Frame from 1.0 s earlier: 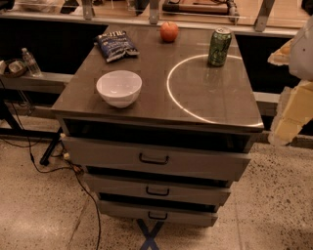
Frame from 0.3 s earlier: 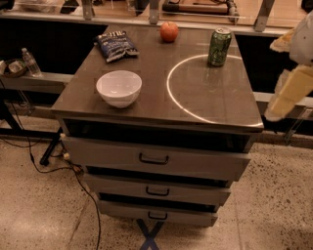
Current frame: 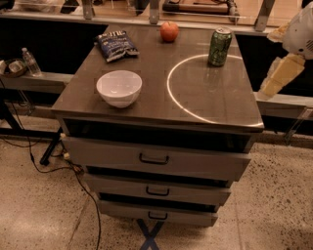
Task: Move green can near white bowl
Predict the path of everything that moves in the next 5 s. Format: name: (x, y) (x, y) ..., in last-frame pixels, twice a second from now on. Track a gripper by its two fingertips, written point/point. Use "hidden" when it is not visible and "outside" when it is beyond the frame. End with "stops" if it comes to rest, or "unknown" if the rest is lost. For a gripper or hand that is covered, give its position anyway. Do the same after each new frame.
green can: (219, 47) (219, 47) (219, 47) (219, 47) (219, 47) (219, 47) (219, 47) (216, 47) (214, 45) (208, 45) (201, 49)
robot gripper: (261, 96)/(269, 37) (249, 87)/(260, 37) (246, 88)/(258, 42) (234, 73)/(257, 33) (223, 65)/(248, 30) (212, 59)/(236, 30) (204, 57)/(228, 32) (207, 50)/(218, 36) (207, 45)/(214, 36) (202, 45)/(208, 35) (195, 49)/(202, 39)

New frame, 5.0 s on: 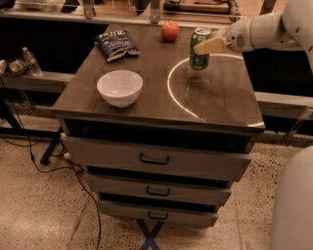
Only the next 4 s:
green can: (201, 49) (189, 58) (178, 68) (164, 72) (149, 76) stops
robot gripper: (195, 49)/(202, 39) (185, 59)/(191, 47) (174, 69)/(180, 55) (160, 74)/(166, 58) (145, 79)/(152, 62) (147, 79)/(157, 57) (156, 83)/(176, 44) (181, 56)/(206, 23) (214, 16)/(237, 0)

